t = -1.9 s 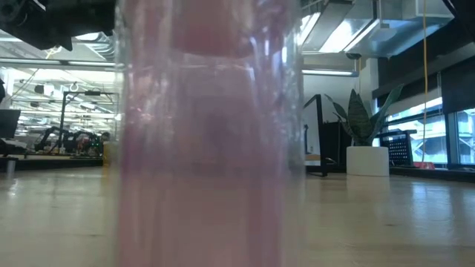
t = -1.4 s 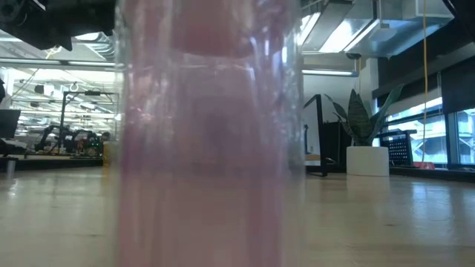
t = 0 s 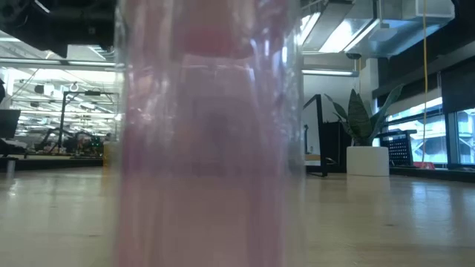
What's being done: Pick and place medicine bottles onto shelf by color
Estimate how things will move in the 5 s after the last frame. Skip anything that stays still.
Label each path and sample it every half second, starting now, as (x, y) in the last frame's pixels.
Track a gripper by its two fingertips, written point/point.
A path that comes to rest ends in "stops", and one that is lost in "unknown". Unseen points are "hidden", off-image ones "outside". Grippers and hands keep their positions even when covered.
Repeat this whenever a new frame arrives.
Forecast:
left gripper: (200, 67)/(189, 58) (200, 70)/(189, 61) (200, 73)/(189, 65) (200, 78)/(189, 69) (199, 82)/(189, 73) (199, 84)/(189, 75) (199, 85)/(189, 76) (198, 86)/(188, 77) (197, 87)/(187, 79) (197, 76)/(189, 69) (198, 62)/(190, 55)
right gripper: outside outside outside outside (256, 122)/(267, 130) (258, 131)/(268, 137) (260, 141)/(269, 145) (259, 130)/(268, 135) (259, 120)/(266, 125) (255, 97)/(262, 102) (240, 62)/(247, 65)

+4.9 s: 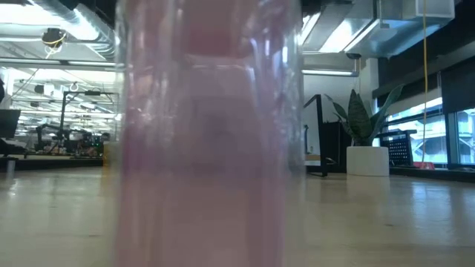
left gripper: (197, 56)/(189, 48) (204, 85)/(195, 82) stops
right gripper: (241, 63)/(249, 67) (234, 56)/(241, 59) (234, 64)/(241, 67) stops

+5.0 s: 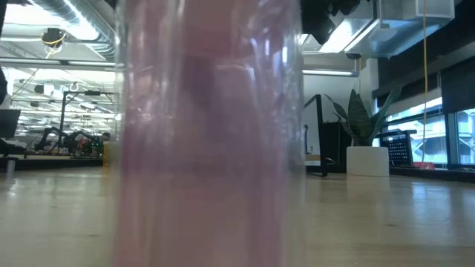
left gripper: (204, 89)/(195, 85) (204, 86)/(195, 82) (204, 90)/(195, 87) (206, 101)/(195, 99) (206, 107)/(195, 105) stops

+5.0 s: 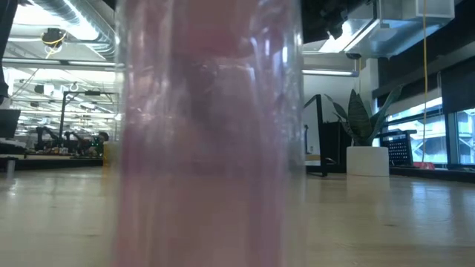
left gripper: (206, 108)/(195, 105) (206, 108)/(195, 105) (206, 108)/(195, 105) (206, 108)/(195, 105) (206, 108)/(195, 105) (206, 108)/(195, 105) (206, 108)/(195, 105) (205, 106)/(194, 104) (203, 90)/(192, 89) (198, 59)/(187, 57) (186, 43)/(173, 42)

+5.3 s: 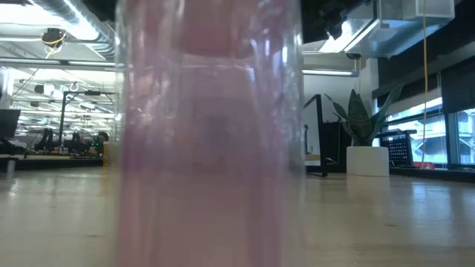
left gripper: (178, 41)/(163, 41) (164, 20)/(149, 20) outside outside outside outside outside outside outside outside outside
right gripper: (236, 67)/(243, 70) (248, 32)/(255, 36) outside outside outside outside outside outside outside outside outside

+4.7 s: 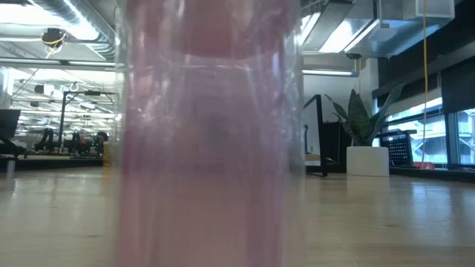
right gripper: outside outside outside outside outside outside outside outside (267, 137)/(286, 141) (273, 153)/(292, 156) (277, 161)/(295, 162)

